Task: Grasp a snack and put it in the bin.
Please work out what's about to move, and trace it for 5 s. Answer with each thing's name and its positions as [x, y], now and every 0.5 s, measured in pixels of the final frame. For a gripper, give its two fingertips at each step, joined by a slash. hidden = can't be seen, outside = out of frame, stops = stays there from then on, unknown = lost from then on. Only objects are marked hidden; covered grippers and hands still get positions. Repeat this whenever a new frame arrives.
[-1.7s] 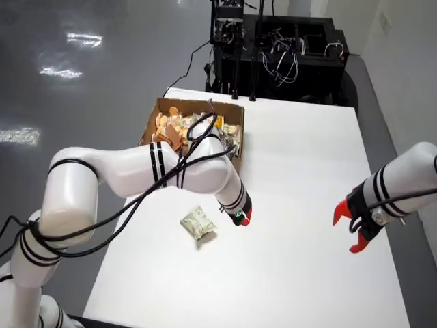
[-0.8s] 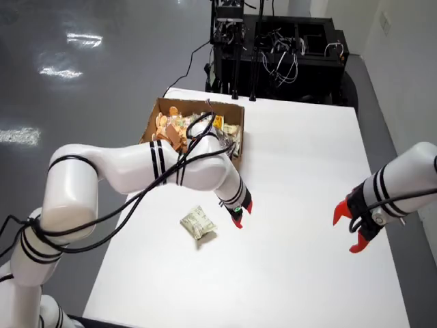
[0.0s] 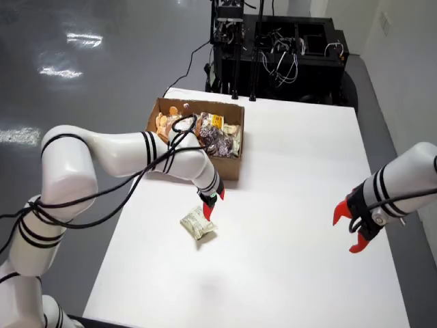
pale green snack packet: [198, 223] [198, 223] [198, 223] [198, 223] [201, 224] [204, 223] [207, 212] [216, 180] [225, 147] [224, 130] [220, 125]
left gripper: [209, 221]/[223, 200] [202, 223]/[217, 204] [196, 225]/[211, 207] [194, 229]/[209, 211] [197, 233]/[209, 217] [202, 233]/[209, 222] [207, 220]/[210, 214] [216, 189]/[219, 182] [224, 155]/[227, 148] [223, 132]/[226, 126] [221, 118]/[225, 106]

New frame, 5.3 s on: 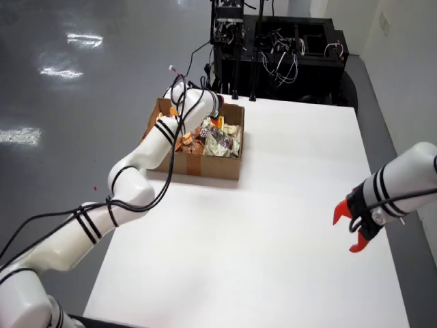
left gripper: [218, 126]/[223, 104] [223, 133]/[226, 126] [241, 138]/[244, 135] [249, 172]/[252, 169] [249, 196]/[251, 193] [249, 220]/[251, 217] [250, 239]/[252, 235] [249, 229]/[250, 225] [242, 222]/[246, 215] [240, 222]/[242, 216] [236, 221]/[239, 215]

